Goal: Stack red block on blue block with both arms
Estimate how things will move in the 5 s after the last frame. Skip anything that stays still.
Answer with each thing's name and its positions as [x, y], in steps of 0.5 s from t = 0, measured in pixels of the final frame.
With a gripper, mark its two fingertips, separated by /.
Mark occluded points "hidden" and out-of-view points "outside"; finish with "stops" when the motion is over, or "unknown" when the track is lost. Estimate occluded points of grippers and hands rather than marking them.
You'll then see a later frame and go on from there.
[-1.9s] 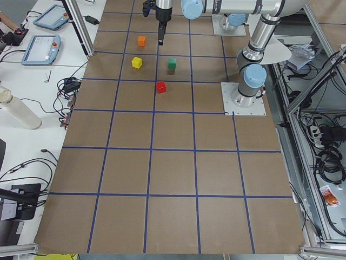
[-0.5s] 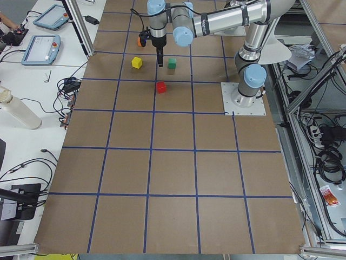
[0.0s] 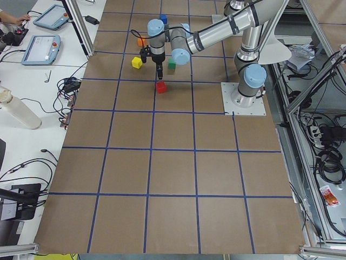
red block: [161, 87] [161, 87] [161, 88] [158, 77] [153, 56] [153, 49] [156, 50] [155, 53] stops
robot's left gripper: [161, 80]/[160, 69] [163, 90]/[161, 80] [164, 93]/[161, 83] [157, 87]/[157, 81] [150, 62]/[151, 56] [156, 47]/[157, 41] [157, 54]/[158, 49] [155, 53]/[157, 45] [150, 48]/[153, 39] [158, 44]/[161, 34] [164, 41]/[167, 30]

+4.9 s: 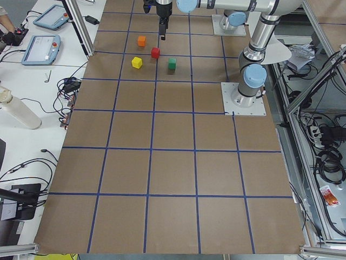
robot's right gripper: outside [150, 6]/[153, 0] [146, 30]/[149, 23] [149, 42]/[153, 35] [152, 51]/[157, 44] [153, 54]/[157, 47] [154, 54]/[156, 50] [154, 41]/[156, 37] [158, 13]/[159, 9] [163, 7]/[162, 3] [163, 7]/[162, 4]

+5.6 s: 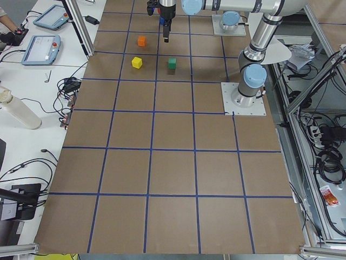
robot's right gripper: [162, 11]/[160, 7] [163, 13]/[161, 9] [164, 14]/[162, 10] [163, 14]/[162, 10] [163, 14]/[161, 11] [163, 14]/[161, 11] [162, 12]/[160, 5] outside outside outside outside

